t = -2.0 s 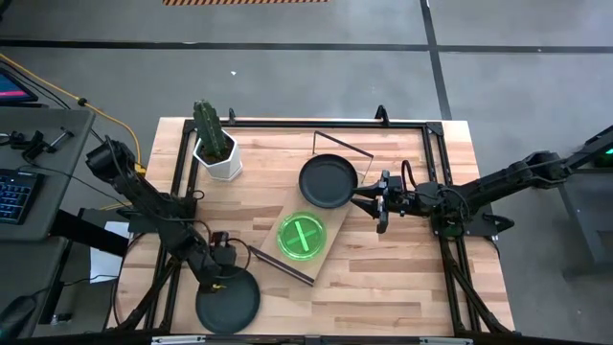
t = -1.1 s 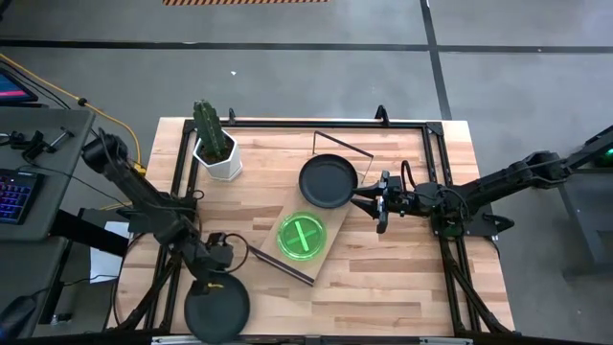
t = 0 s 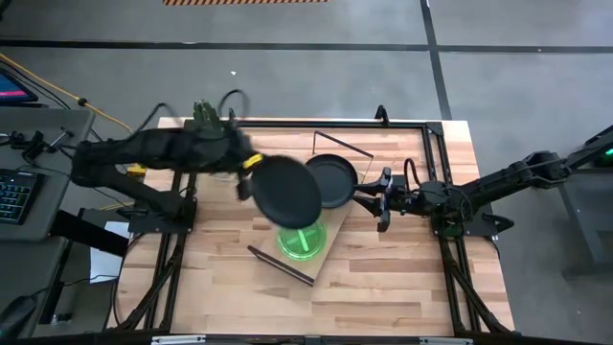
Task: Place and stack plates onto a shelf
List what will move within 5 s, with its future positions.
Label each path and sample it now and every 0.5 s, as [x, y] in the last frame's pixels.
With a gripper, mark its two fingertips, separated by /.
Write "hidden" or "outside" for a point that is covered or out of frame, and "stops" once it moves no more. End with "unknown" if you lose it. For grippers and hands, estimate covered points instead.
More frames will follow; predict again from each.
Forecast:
dark round plate: [285, 192] [324, 178] stops
robot's left gripper: [270, 157]/[270, 157] [306, 151]/[306, 151] [312, 150]/[312, 150] [314, 152]/[314, 153] [313, 150]/[316, 155] [307, 141]/[312, 149] [297, 184]/[298, 193] [265, 215]/[263, 225] [261, 209]/[259, 218] [257, 208]/[255, 217] [246, 203]/[245, 212]

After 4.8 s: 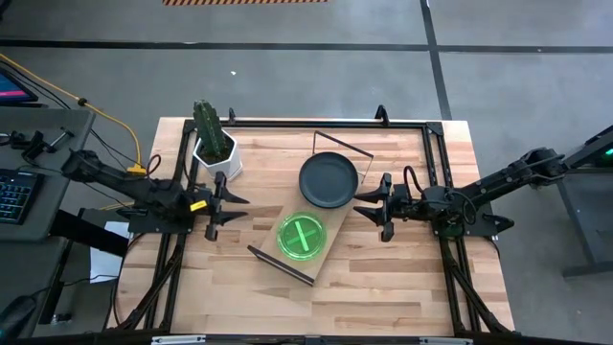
robot's left gripper: [249, 203]/[248, 212] [240, 194]/[239, 203] [236, 192]/[236, 201] [240, 198]/[239, 206] [241, 203]/[241, 203] stops
robot's right gripper: [354, 208]/[354, 198] [354, 208]/[354, 199] [354, 208]/[354, 199] [354, 208]/[354, 199] [354, 208]/[354, 199] [380, 188]/[380, 187] [386, 191]/[386, 191] [401, 185]/[401, 185] [393, 195]/[393, 195] [388, 200]/[388, 200] [384, 199]/[384, 199]

